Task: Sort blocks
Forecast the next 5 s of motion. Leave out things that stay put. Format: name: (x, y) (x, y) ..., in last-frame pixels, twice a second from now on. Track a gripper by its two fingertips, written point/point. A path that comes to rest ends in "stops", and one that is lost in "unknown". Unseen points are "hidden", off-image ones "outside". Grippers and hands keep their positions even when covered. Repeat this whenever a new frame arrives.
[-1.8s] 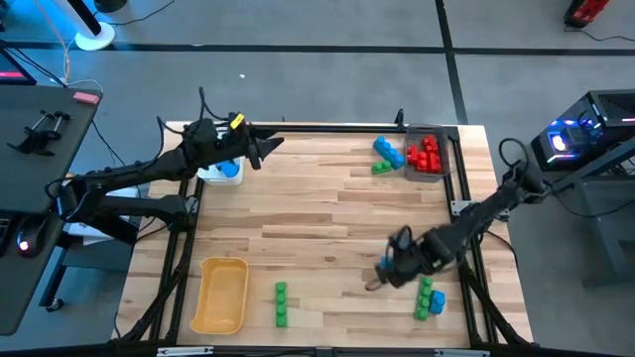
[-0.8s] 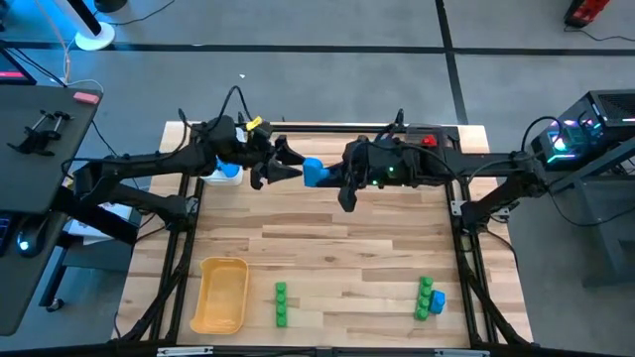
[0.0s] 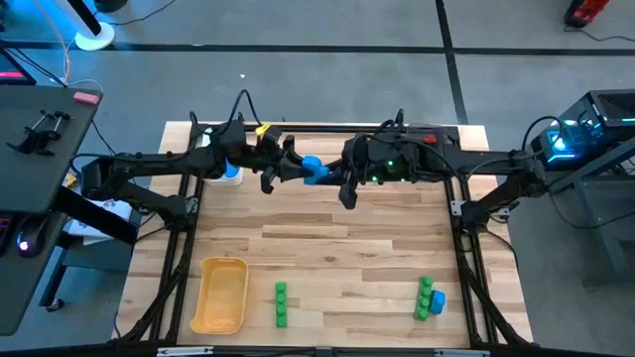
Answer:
small blue block: (314, 171) (273, 136) (228, 147) (231, 149) hidden hidden hidden hidden hidden hidden hidden
robot's left gripper: (315, 167)/(314, 169) (273, 134)/(274, 136) (214, 129)/(220, 131) (217, 127)/(232, 131) (286, 144)/(293, 152) (302, 151)/(308, 159) stops
robot's right gripper: (321, 172)/(322, 171) (343, 159)/(349, 148) (352, 151)/(360, 142) (351, 159)/(358, 149) (390, 227)/(397, 219) (423, 299)/(434, 296) (441, 298)/(452, 295) (440, 299)/(451, 296) (440, 303)/(451, 299) stops

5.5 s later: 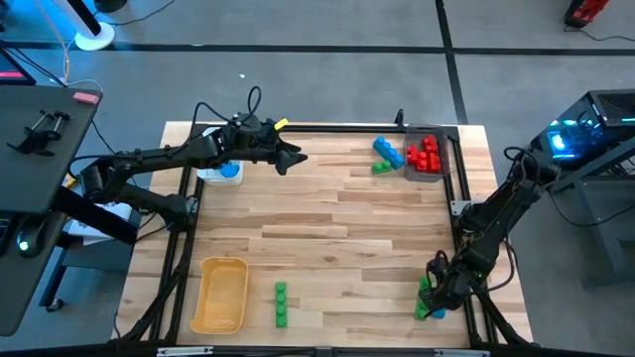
small blue block: (438, 308) (438, 314) (439, 320) (380, 240) (342, 182) (339, 176) (330, 182) (328, 179) (327, 179) (321, 173) (304, 149)
robot's left gripper: (301, 150)/(307, 157) (301, 150)/(307, 157) (307, 139)/(309, 144) (320, 155)/(316, 162) (326, 167)/(320, 167) (328, 169)/(323, 168) (330, 172)/(324, 172) (329, 182)/(324, 183) (331, 179)/(328, 181) (330, 178)/(329, 178) (304, 149)/(305, 150)
robot's right gripper: (444, 307)/(449, 305) (444, 309)/(446, 309) (446, 317)/(446, 317) (375, 238)/(375, 238) (352, 181)/(352, 181) (348, 176)/(348, 176) (336, 182)/(336, 182) (337, 181)/(337, 181) (336, 181)/(336, 181) (336, 178)/(337, 176) (359, 163)/(364, 154)

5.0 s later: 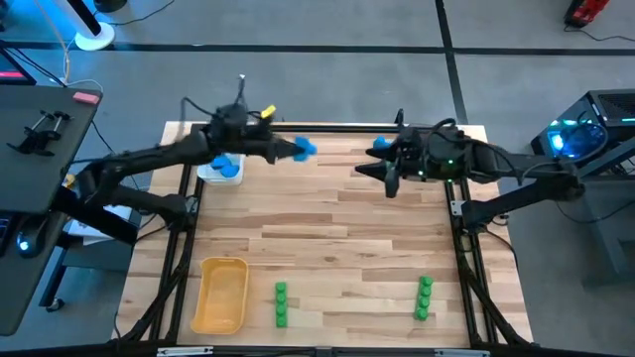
small blue block: (304, 149) (250, 150) (218, 150) hidden hidden (216, 147) (216, 147) hidden (216, 147) stops
long blue block: (389, 153) (389, 153) (389, 153) (389, 153) (389, 153) (389, 153) (379, 135) (360, 132) (350, 138) (344, 143) (338, 144)
small green block: hidden hidden (381, 168) (381, 168) (381, 168) (381, 168) (369, 175) stops
robot's left gripper: (304, 149)/(305, 150) (218, 139)/(224, 141) (212, 138)/(225, 141) (278, 134)/(285, 136) (308, 162)/(309, 167) (310, 163)/(311, 169) (309, 154)/(310, 162) (332, 149)/(335, 160) (337, 142)/(339, 159) (344, 151)/(344, 167) (348, 152)/(348, 164)
robot's right gripper: (359, 163)/(364, 154) (358, 169)/(363, 159) (360, 173)/(365, 164) (381, 153)/(392, 149) (383, 143)/(392, 139) (380, 149)/(389, 145) (376, 129)/(377, 129) (355, 109)/(355, 109) (345, 129)/(346, 129) (343, 129)/(344, 128) (332, 136)/(332, 135)

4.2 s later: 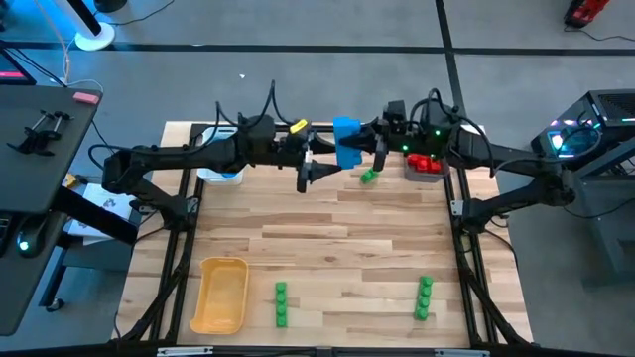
long blue block: (347, 143) (341, 144) (335, 145) (290, 128) (227, 154) (227, 157) (222, 159) stops
robot's left gripper: (341, 149)/(342, 166) (347, 152)/(347, 167) (347, 154)/(348, 160) (293, 136)/(297, 142) (221, 160)/(227, 161) (217, 156)/(232, 159) (243, 175)/(257, 180) (254, 259)/(271, 267) (284, 264)/(285, 287) (300, 292)/(280, 304) (296, 294)/(276, 304)
robot's right gripper: (344, 132)/(344, 131) (335, 132)/(335, 131) (331, 136)/(332, 133) (364, 119)/(370, 106) (360, 125)/(368, 114) (355, 130)/(362, 120) (355, 138)/(362, 128) (357, 144)/(364, 133) (353, 183)/(356, 173) (359, 238)/(360, 225) (358, 243)/(359, 230)

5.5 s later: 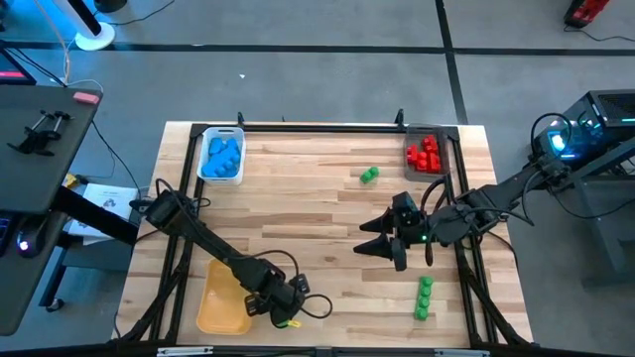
long green block: (281, 304) (282, 304) (285, 304) (296, 302) (308, 300) (310, 301) (312, 299) (316, 294) (314, 290) (288, 287) (262, 283)
robot's left gripper: (295, 299)/(275, 307) (295, 298)/(283, 305) (294, 300)/(287, 304) (297, 304)/(296, 304) (307, 287)/(307, 287) (313, 287)/(304, 296) (316, 288)/(305, 300) (316, 290)/(305, 300) (319, 272)/(315, 280) (260, 261)/(261, 272) (226, 281)/(232, 292)
robot's right gripper: (358, 243)/(360, 230) (358, 243)/(360, 230) (358, 243)/(360, 230) (358, 244)/(361, 230) (358, 244)/(361, 230) (360, 244)/(362, 231) (359, 244)/(362, 230) (354, 248)/(358, 235) (362, 237)/(360, 220) (374, 214)/(373, 194) (370, 214)/(371, 195)

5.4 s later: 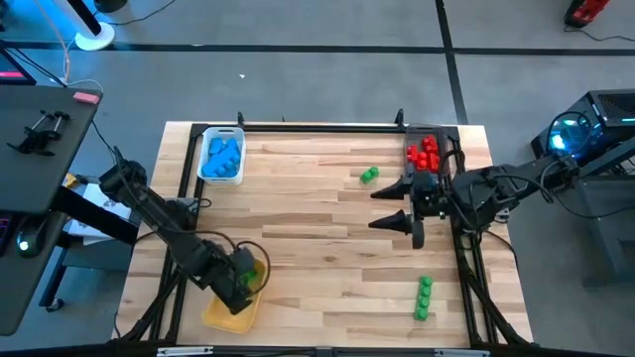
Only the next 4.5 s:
long green block: (424, 298) (424, 298) (423, 298) (423, 298) (423, 298) (385, 272) (348, 234) (339, 229) (332, 228) (325, 225)
robot's left gripper: (232, 278)/(241, 292) (298, 226)/(304, 242) (297, 216)/(301, 230) (286, 223)/(288, 234) (289, 220)/(294, 231) (292, 212)/(289, 227) (316, 229)/(317, 247) (328, 220)/(325, 238) (338, 231)/(334, 248) (337, 220)/(338, 234)
robot's right gripper: (371, 216)/(371, 198) (401, 268)/(411, 257) (435, 303)/(451, 298) (427, 294)/(442, 291) (417, 290)/(432, 288) (388, 268)/(389, 267) (343, 214)/(343, 214) (337, 212)/(337, 212) (333, 211)/(333, 211) (322, 207)/(322, 207)

